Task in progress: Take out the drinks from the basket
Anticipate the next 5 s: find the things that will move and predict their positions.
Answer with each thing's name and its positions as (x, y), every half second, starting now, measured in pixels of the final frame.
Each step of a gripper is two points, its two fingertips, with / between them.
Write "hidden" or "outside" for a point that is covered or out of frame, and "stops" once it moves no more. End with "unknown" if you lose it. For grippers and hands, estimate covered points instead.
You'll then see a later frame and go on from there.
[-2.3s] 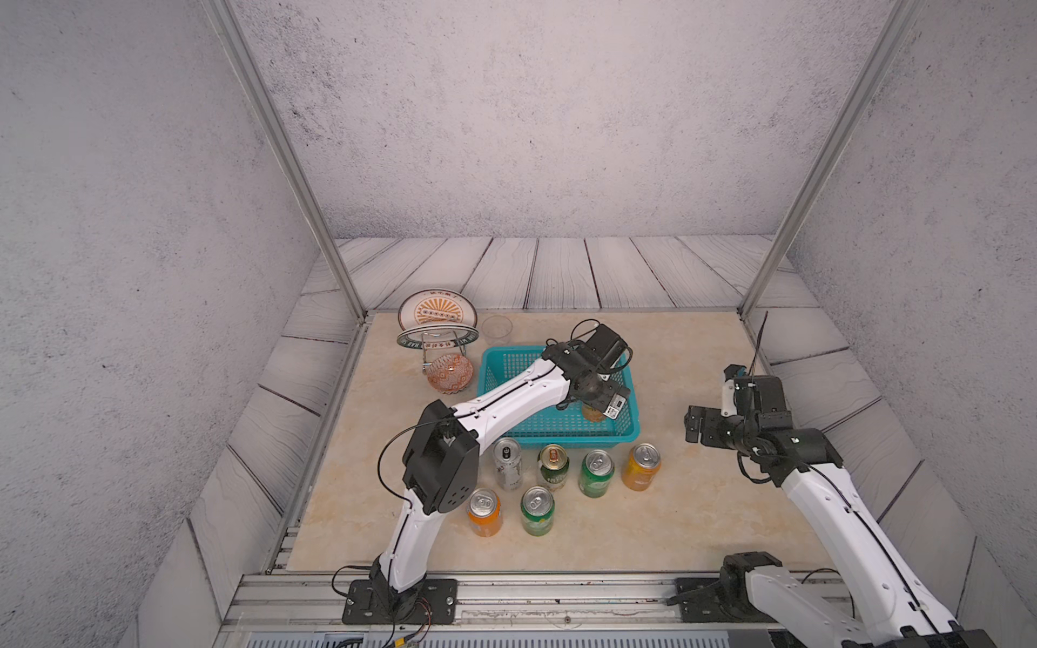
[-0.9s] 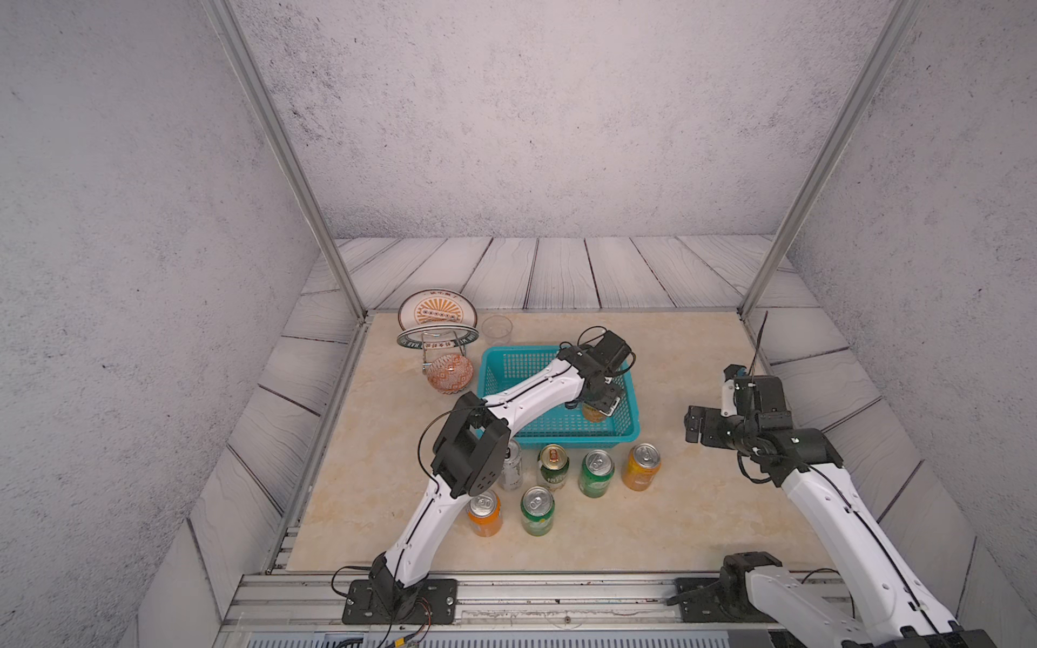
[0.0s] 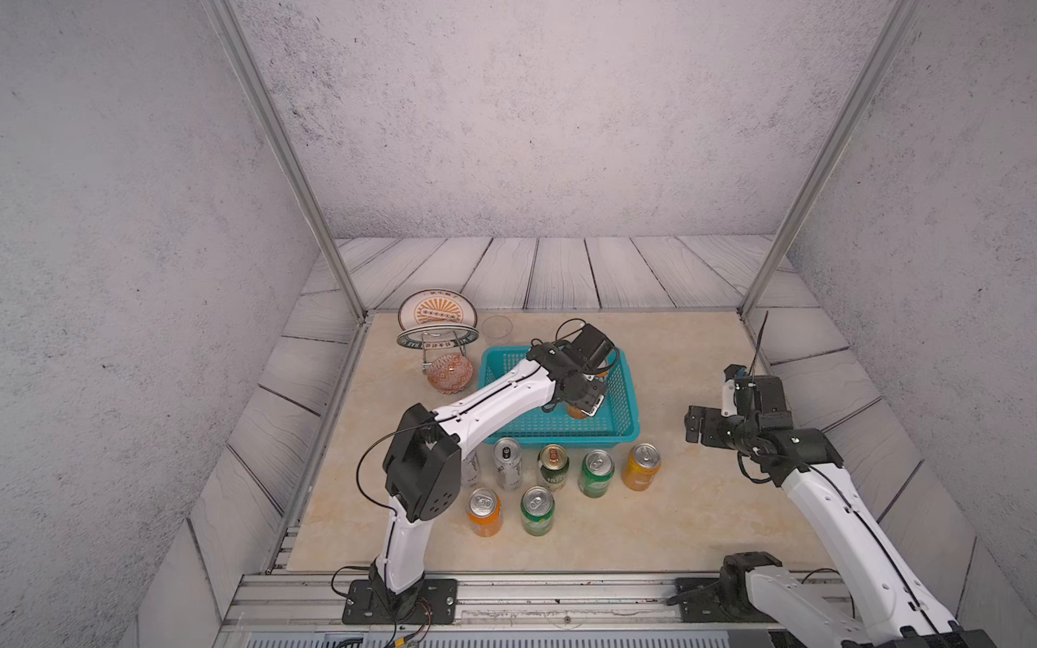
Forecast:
pale orange can: (580, 399) (572, 395) hidden hidden hidden hidden hidden hidden hidden (587, 515) (587, 515)
robot's left gripper: (569, 386)/(596, 400) (563, 381)/(592, 396) (577, 400)/(607, 421) (578, 437)/(607, 463) (572, 460)/(601, 487) (575, 478)/(604, 503) (574, 496)/(602, 520) (575, 502)/(603, 526) (576, 502)/(604, 526) (575, 496)/(607, 524) (557, 463)/(599, 495)

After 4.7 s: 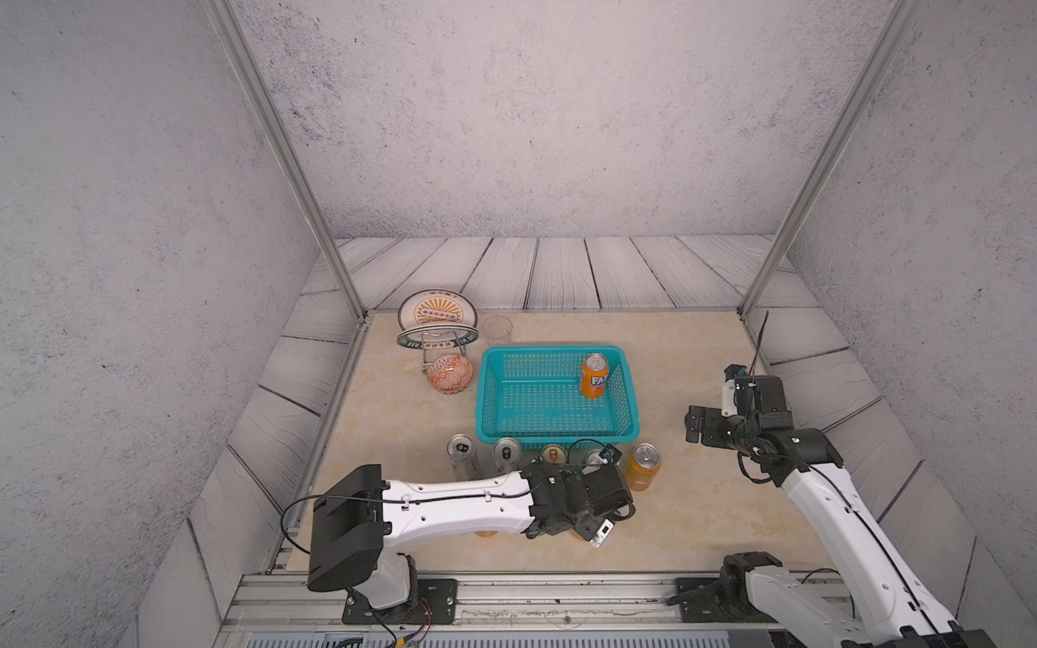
robot's left gripper: (569, 488)/(604, 517) (546, 446)/(589, 477) (486, 396)/(531, 415) (439, 375)/(484, 385) (413, 379)/(457, 380) (411, 378)/(454, 376) (411, 378)/(453, 375) (412, 379)/(454, 375) stops
robot's right gripper: (686, 420)/(734, 426) (686, 420)/(733, 426) (684, 420)/(731, 426) (683, 420)/(729, 426) (673, 416)/(717, 421) (636, 375)/(675, 377) (587, 358)/(625, 350) (581, 375)/(612, 366) (582, 380)/(607, 372) (585, 383)/(610, 376) (597, 377)/(624, 367)

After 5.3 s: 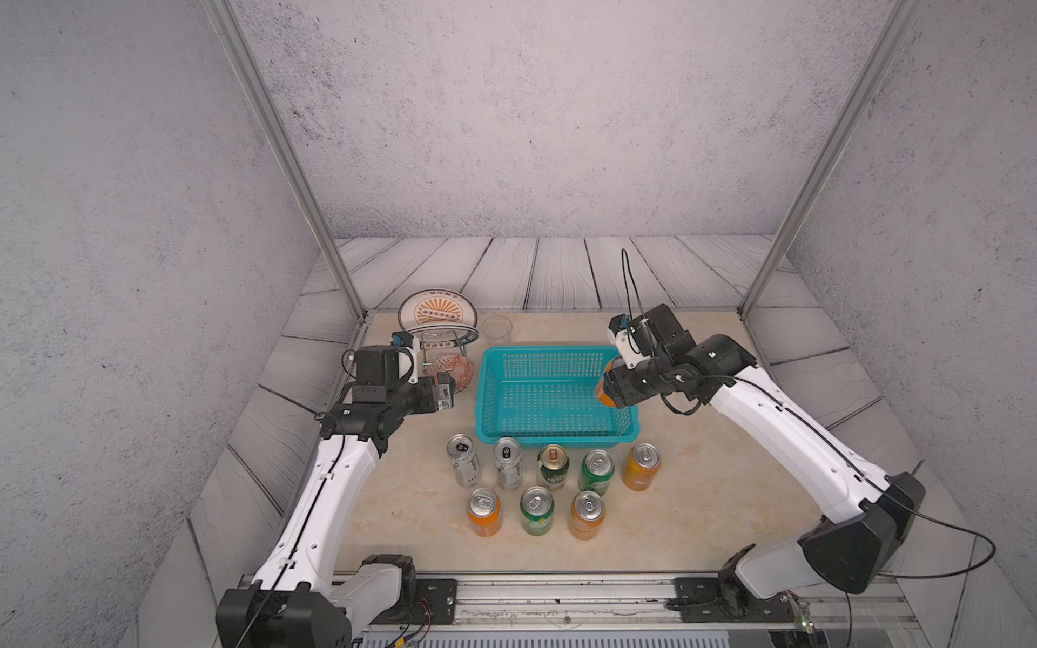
orange Fanta can: (614, 384) (633, 424) (643, 463) (641, 491) (637, 501) stops
robot's right gripper: (606, 389)/(635, 378) (625, 432)/(657, 417) (638, 470)/(669, 456) (635, 498)/(665, 486) (626, 510)/(656, 498) (620, 511)/(649, 500) (622, 511)/(651, 500) (623, 496)/(666, 481) (640, 462)/(687, 444) (674, 405)/(726, 399) (697, 377)/(746, 383)

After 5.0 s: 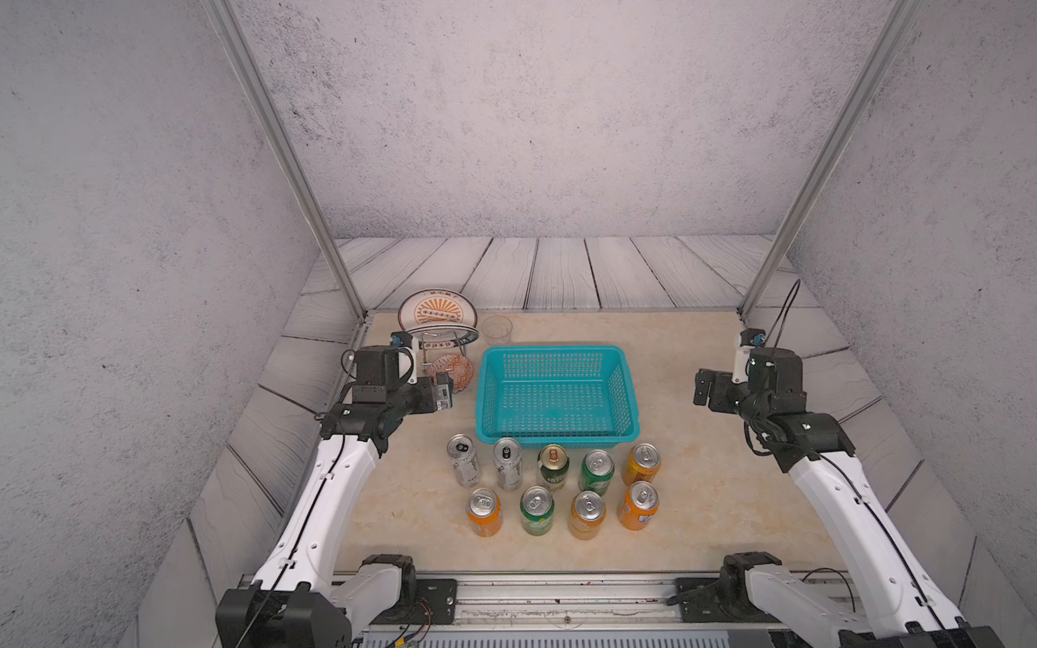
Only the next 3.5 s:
robot's left gripper: (410, 387)/(452, 383) (411, 387)/(453, 383) (411, 387)/(453, 383) (411, 387)/(453, 383) (401, 393)/(444, 387) (366, 426)/(409, 410) (376, 420)/(417, 408) (387, 408)/(426, 400)
robot's right gripper: (697, 377)/(746, 383) (698, 407)/(744, 415) (687, 410)/(730, 417) (682, 397)/(722, 402) stops

